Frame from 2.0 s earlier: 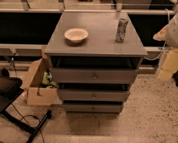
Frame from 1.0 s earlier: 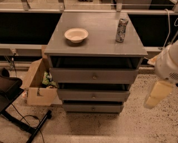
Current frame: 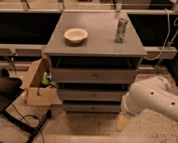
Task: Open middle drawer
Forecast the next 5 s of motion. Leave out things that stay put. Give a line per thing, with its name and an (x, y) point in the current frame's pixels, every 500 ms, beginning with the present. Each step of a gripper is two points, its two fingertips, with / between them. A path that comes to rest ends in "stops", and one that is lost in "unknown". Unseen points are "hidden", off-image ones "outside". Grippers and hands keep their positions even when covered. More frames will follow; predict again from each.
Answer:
gray middle drawer: (93, 93) (93, 93) (93, 93) (93, 93) (93, 93) (93, 93) (93, 93) (93, 93) (94, 93) (94, 95) (93, 97)
robot gripper: (118, 131)/(118, 125) (112, 127)/(112, 121) (111, 127)/(111, 121) (108, 122)/(107, 116) (105, 117)/(105, 112) (104, 112)/(104, 108) (103, 108)/(103, 104) (102, 108)/(102, 101) (104, 106)/(104, 100) (107, 105)/(106, 101) (109, 106)/(109, 104)

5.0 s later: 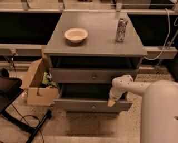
gray middle drawer: (93, 97) (93, 97) (93, 97) (93, 97) (93, 96) (93, 98) (93, 102) stops
robot gripper: (109, 106)/(109, 104) (109, 106)/(109, 104) (109, 106)/(108, 104) (108, 107)/(108, 103) (107, 112)/(108, 104) (110, 116)/(110, 107) (113, 116)/(113, 113) (114, 118)/(114, 115) (114, 119)/(114, 116) (112, 121)/(113, 116) (110, 126)/(112, 117)

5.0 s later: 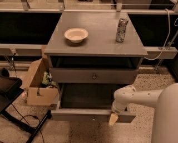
robot gripper: (110, 126)/(112, 117) (111, 127)/(112, 118) (112, 129)/(113, 121) (113, 128)/(114, 122) (115, 127)/(115, 123) (116, 126)/(115, 123) (116, 126)/(115, 123) (115, 131)/(115, 124) (113, 135)/(115, 125) (114, 134)/(115, 125) (115, 132)/(116, 125)

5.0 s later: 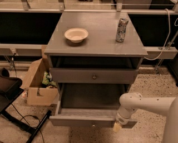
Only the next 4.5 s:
robot gripper: (115, 132)/(116, 125) (117, 129)/(117, 125) (118, 128)/(117, 125) (118, 128)/(117, 125) (118, 128)/(117, 125) (117, 130)/(117, 125) (115, 135)/(116, 125) (114, 138)/(115, 126) (115, 132)/(116, 122) (116, 126)/(117, 117)

